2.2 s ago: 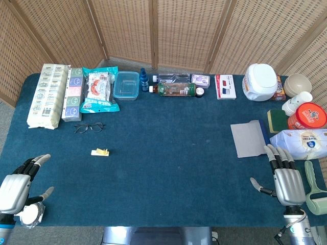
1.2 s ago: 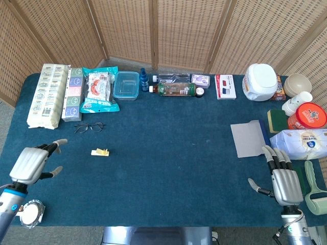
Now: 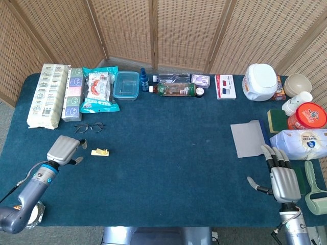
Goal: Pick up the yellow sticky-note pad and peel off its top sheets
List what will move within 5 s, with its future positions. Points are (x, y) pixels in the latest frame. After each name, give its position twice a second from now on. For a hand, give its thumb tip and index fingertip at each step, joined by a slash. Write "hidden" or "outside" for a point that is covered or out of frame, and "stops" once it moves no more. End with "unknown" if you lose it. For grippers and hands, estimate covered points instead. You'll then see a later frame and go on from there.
yellow sticky-note pad: (100, 153) (100, 153) (100, 153) (100, 153) (100, 153) (100, 153) (99, 153) (99, 153) (99, 154) (99, 147) (106, 145)
curled yellow sticky-note sheets: (102, 152) (102, 152) (102, 152) (102, 152) (102, 152) (102, 152) (101, 151) (101, 152) (101, 154) (101, 148) (107, 146)
left robot hand: (82, 158)/(85, 148) (88, 157)/(91, 148) (93, 157)/(96, 149) (94, 156)/(96, 148) (94, 156)/(96, 149) (93, 156)/(94, 150) (93, 155)/(93, 150) (93, 156)/(93, 150) (92, 156)/(93, 151) (92, 150)/(94, 144) (98, 146)/(101, 140)
right robot hand: (248, 178)/(262, 146) (250, 178)/(264, 146) (253, 177)/(268, 146) (254, 177)/(269, 147) (255, 178)/(271, 148) (256, 179)/(272, 149) (257, 180)/(273, 150) (258, 180)/(274, 150) (259, 181)/(275, 151) (256, 179)/(272, 148) (240, 177)/(252, 146)

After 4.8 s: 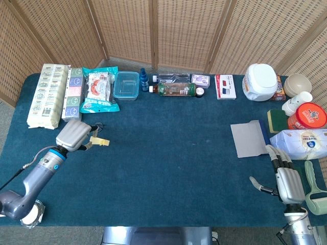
yellow sticky-note pad: (100, 141) (117, 150) (130, 157) (138, 161) (143, 163) (144, 163) (147, 164) (149, 164) (150, 163) (149, 165) (150, 166)
curled yellow sticky-note sheets: (101, 142) (116, 152) (130, 159) (139, 163) (144, 166) (145, 166) (148, 166) (151, 166) (150, 168) stops
left robot hand: (92, 143)/(95, 137) (108, 150)/(111, 144) (123, 155)/(126, 150) (131, 159)/(135, 153) (136, 161)/(140, 156) (137, 161)/(142, 156) (141, 161)/(144, 156) (143, 162)/(147, 157) (144, 161)/(148, 156) (143, 163)/(147, 158) (144, 164)/(148, 159)
right robot hand: (250, 177)/(266, 146) (225, 178)/(231, 146) (204, 178)/(207, 145) (190, 178)/(188, 155) (180, 176)/(177, 155) (175, 177)/(171, 156) (166, 181)/(161, 158) (160, 183)/(154, 160) (156, 186)/(151, 166) (155, 185)/(149, 165) (153, 186)/(147, 165)

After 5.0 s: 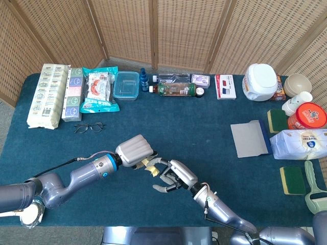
yellow sticky-note pad: (150, 166) (149, 164) (147, 165) (148, 166) (148, 166) (150, 167) (151, 169) (152, 170) (149, 169) (146, 167) (137, 161)
curled yellow sticky-note sheets: (151, 169) (152, 169) (151, 170) (152, 173) (152, 173) (153, 173) (154, 174) (155, 175) (154, 175) (154, 175) (162, 176)
left robot hand: (144, 164)/(148, 159) (143, 162)/(147, 157) (142, 163)/(146, 158) (142, 164)/(146, 159) (142, 164)/(146, 159) (144, 165)/(148, 160) (145, 167)/(149, 162) (146, 168)/(150, 163) (143, 167)/(147, 162) (141, 165)/(145, 160) (131, 159)/(134, 153)
right robot hand: (153, 186)/(147, 165) (154, 186)/(148, 168) (154, 183)/(149, 169) (154, 180)/(151, 173) (153, 179)/(152, 175) (153, 179)/(151, 174) (154, 179)/(153, 176) (153, 180)/(154, 178) (153, 180)/(155, 179) (154, 180)/(156, 178) (160, 177)/(162, 175)

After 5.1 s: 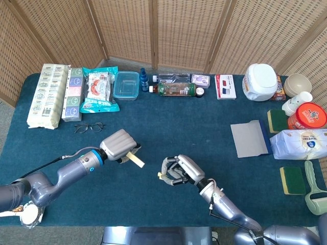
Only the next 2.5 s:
yellow sticky-note pad: (135, 159) (130, 154) (131, 152) (130, 148) stops
curled yellow sticky-note sheets: (164, 177) (181, 171) stops
left robot hand: (129, 158)/(132, 152) (123, 153)/(126, 147) (123, 151)/(127, 145) (124, 150)/(135, 136) (113, 151)/(127, 129) (77, 165)/(83, 138)
right robot hand: (161, 176)/(163, 174) (177, 168)/(177, 166) (190, 164)/(187, 139) (200, 159)/(200, 130) (210, 156)/(211, 127) (225, 157)/(230, 130)

